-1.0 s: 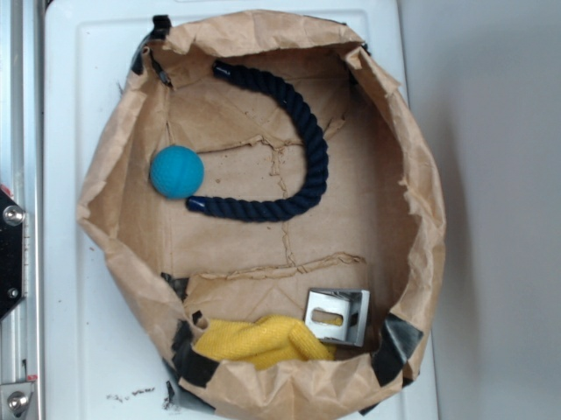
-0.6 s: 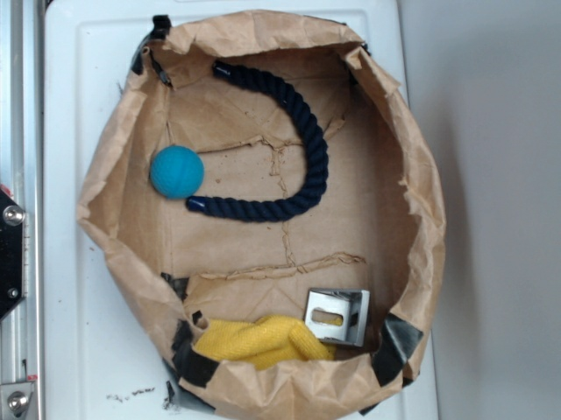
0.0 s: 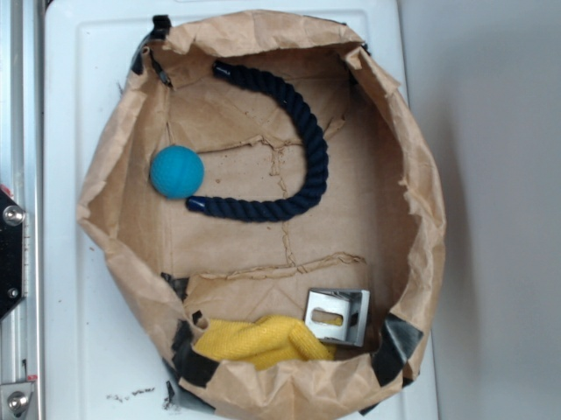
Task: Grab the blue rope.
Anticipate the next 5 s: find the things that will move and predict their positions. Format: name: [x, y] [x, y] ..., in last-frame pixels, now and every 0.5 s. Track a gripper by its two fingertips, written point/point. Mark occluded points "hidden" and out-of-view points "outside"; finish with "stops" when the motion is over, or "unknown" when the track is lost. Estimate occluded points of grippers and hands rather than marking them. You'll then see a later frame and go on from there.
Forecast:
black robot gripper: outside outside outside [322, 239]/[219, 147] [328, 230]/[225, 139] [337, 218]/[233, 129] [352, 214]/[256, 130] [363, 223]/[280, 147] [352, 236]/[278, 163] [330, 246]/[264, 176] [330, 241]/[277, 184]

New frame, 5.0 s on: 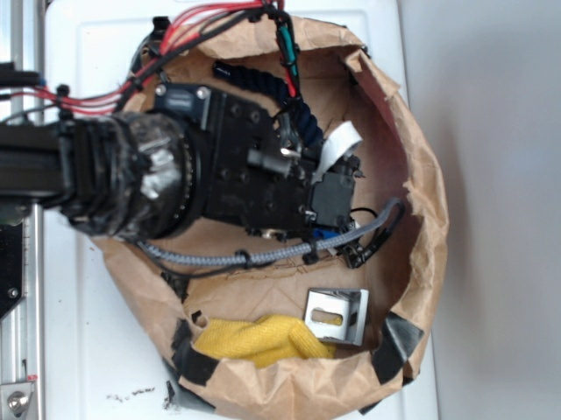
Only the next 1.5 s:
black robot gripper: [330, 241]/[277, 184] [322, 213]/[306, 195] [321, 199]/[302, 180] [319, 186]/[299, 166]

